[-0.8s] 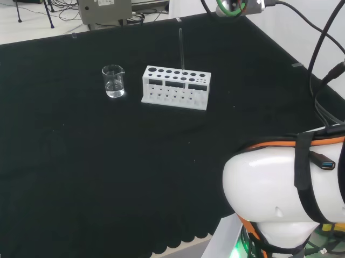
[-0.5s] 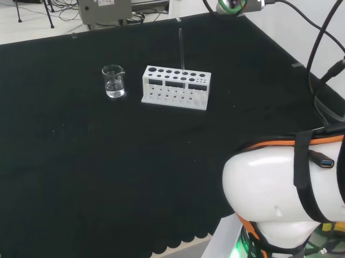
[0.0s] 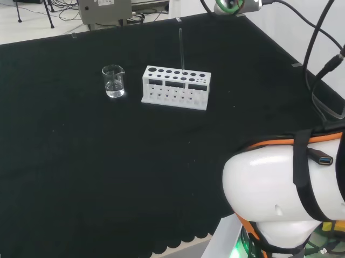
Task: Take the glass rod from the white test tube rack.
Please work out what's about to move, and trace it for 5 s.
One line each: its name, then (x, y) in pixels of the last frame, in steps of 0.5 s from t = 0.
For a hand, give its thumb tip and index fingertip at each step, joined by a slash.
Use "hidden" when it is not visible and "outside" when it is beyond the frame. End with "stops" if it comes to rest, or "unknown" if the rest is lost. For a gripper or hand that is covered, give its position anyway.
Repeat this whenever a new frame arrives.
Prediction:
five-fingered robot hand: outside outside outside outside outside outside outside outside (180, 11)/(172, 13) (181, 18)/(173, 19) (182, 25)/(174, 25)

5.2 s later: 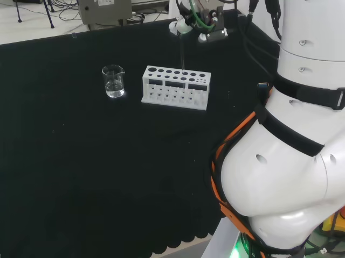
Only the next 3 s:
clear glass rod: (182, 62) (182, 62) (183, 62) (189, 48) (199, 24) (197, 10) (190, 12)
five-fingered robot hand: (182, 28)/(174, 29) (180, 34)/(173, 34) (181, 36)/(176, 37) (186, 26)/(180, 25) (194, 8)/(188, 7) outside outside

